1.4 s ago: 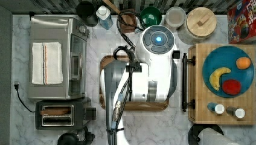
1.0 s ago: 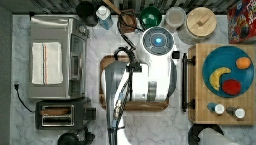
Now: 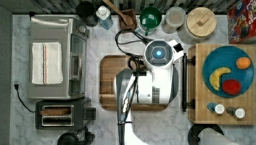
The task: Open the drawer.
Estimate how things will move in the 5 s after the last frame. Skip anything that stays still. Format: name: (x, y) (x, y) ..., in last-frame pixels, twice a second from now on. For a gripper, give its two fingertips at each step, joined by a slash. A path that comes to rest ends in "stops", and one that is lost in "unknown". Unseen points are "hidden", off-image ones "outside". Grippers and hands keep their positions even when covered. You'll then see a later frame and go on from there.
wooden drawer with black handle: (216, 83) (216, 83) (216, 83) (216, 83) (216, 83) (216, 83) (216, 83) (216, 83) (216, 83) (216, 83) (205, 83)
gripper: (165, 67)/(147, 63) (180, 70)/(161, 68) (186, 68)/(168, 66) (186, 71)/(168, 70) (194, 78)/(176, 76) (194, 81)/(176, 79) (191, 77)/(174, 76) (188, 81)/(172, 79) (188, 82)/(172, 80) (187, 82)/(171, 79) (175, 80)/(159, 78)

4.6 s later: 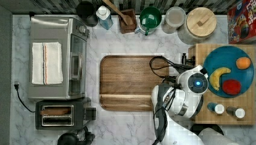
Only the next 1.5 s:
wooden drawer with black handle: (216, 83) (200, 83) (178, 83) (177, 83)
gripper: (187, 82)/(171, 79) (171, 80)/(155, 79) (149, 79)/(133, 79) (148, 79)/(132, 78)

